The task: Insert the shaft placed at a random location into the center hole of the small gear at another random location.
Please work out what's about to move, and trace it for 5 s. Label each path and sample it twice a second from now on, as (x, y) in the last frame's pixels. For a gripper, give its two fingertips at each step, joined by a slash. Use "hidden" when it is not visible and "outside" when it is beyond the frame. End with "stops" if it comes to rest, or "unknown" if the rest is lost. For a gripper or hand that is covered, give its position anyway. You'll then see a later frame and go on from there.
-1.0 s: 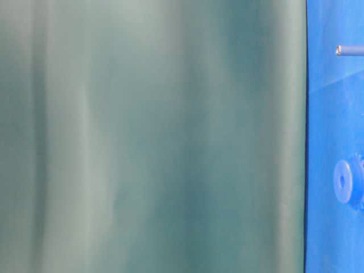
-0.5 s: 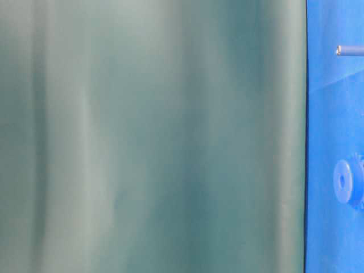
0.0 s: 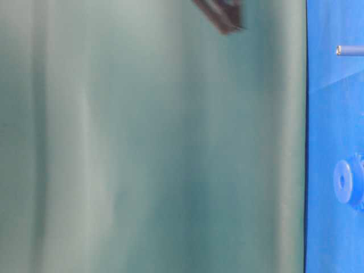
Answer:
light blue shaft: (359, 51) (359, 51) (359, 51) (359, 51) (351, 50) (310, 48) (292, 67) (291, 133) (287, 175) (312, 181) (319, 181)
black robot gripper: (238, 31)/(243, 28) (314, 50)/(304, 47) (336, 57)/(326, 52) (343, 59)/(337, 53) (341, 61)/(338, 54) (298, 58)/(296, 52) (280, 77)/(277, 71) (280, 144)/(277, 137) (276, 187)/(274, 180) (302, 194)/(300, 186) (309, 195)/(307, 187)

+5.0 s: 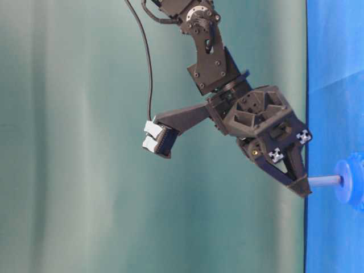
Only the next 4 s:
light blue shaft: (319, 181) (290, 185) (319, 184) (320, 183) (320, 183) (319, 183) (332, 182) (346, 182) (355, 181)
black robot gripper: (309, 195)/(307, 187) (279, 197)/(277, 190) (308, 197)/(306, 189) (309, 196)/(307, 188) (309, 195)/(307, 187) (308, 195)/(306, 187) (321, 194)/(319, 187) (335, 194)/(333, 186) (344, 193)/(342, 185)

